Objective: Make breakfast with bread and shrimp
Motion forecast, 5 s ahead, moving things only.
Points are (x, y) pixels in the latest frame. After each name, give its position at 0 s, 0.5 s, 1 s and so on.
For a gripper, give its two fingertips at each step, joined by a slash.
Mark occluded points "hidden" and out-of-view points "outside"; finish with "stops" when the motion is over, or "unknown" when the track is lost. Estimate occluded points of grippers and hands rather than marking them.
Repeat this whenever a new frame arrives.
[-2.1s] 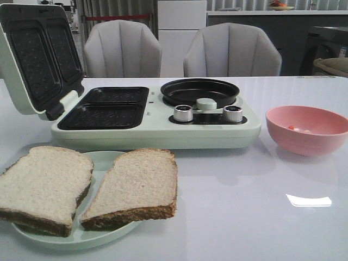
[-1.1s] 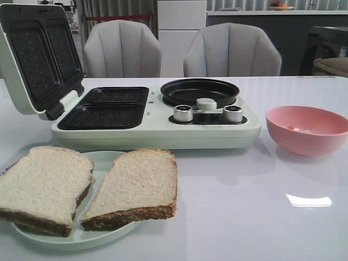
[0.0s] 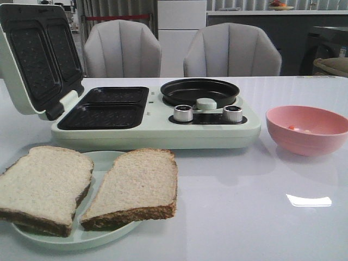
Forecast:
pale bread slice: (45, 188) (45, 188) (45, 188) (45, 188) (45, 188) (45, 188) (45, 188) (52, 175) (64, 144) (83, 56) (101, 44)
robot's left gripper: outside outside outside outside outside outside (7, 175)/outside (24, 163)/(9, 192) (14, 126)/(10, 140) (29, 2)/(30, 17) (69, 1)/(71, 12)

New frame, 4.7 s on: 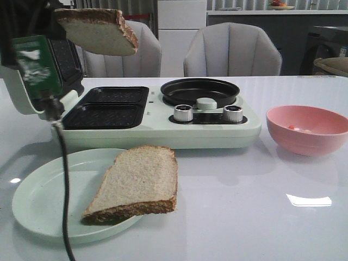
pale bread slice: (95, 32) (107, 55) (118, 77) (115, 85) (114, 89) stops
robot's left gripper: outside/(49, 4) (78, 26)/(79, 35) (97, 57)/(98, 65) (95, 67)/(98, 77) (83, 64)/(93, 84) (73, 14)/(88, 28) outside outside stops

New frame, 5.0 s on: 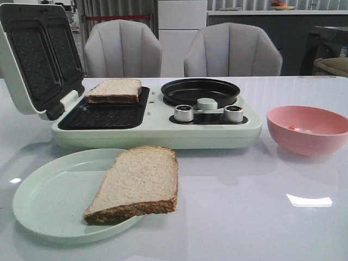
brown bread slice: (137, 184) (137, 184) (137, 184) (137, 184) (137, 184) (137, 184) (137, 184) (136, 184) (130, 170) (118, 137) (106, 103)
robot's right gripper: outside outside outside outside (315, 78)/outside (198, 135)/(230, 152) (165, 146)/(191, 165) (152, 160)/(177, 178) (152, 155)/(164, 164) (132, 71)/(142, 82) (107, 34)/(117, 45)

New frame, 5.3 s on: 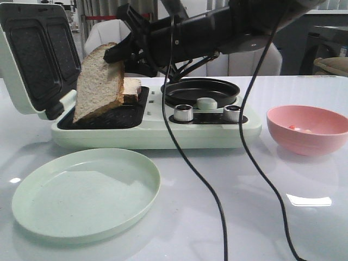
brown bread slice: (99, 83) (100, 93) (105, 102) (108, 107) stops
robot's right gripper: (104, 56)/(113, 65) (105, 69)/(114, 78) (105, 78)/(127, 92) (130, 53)/(156, 60) outside outside outside outside stops

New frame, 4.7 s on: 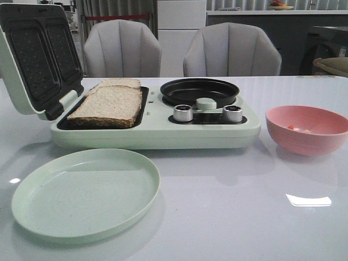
mint green sandwich maker lid: (40, 60) (40, 60) (40, 60) (40, 60) (48, 63) (86, 78) (103, 89) (104, 92) stops
robot's left gripper: outside outside outside outside outside (84, 5)/outside (122, 61)/(127, 58) (105, 50)/(110, 48) outside outside outside

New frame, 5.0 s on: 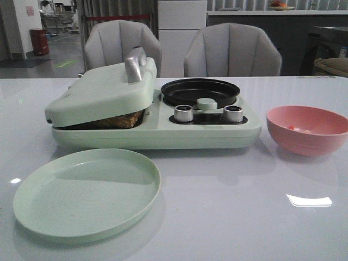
pink bowl: (308, 130) (308, 130) (308, 130) (308, 130) (308, 130) (308, 130) (308, 130) (308, 130) (304, 120) (295, 81) (254, 42)
robot's right gripper: outside outside outside outside outside outside outside (321, 113)/outside (325, 124)/(336, 126) (323, 77)/(334, 78) (270, 20)/(279, 22)

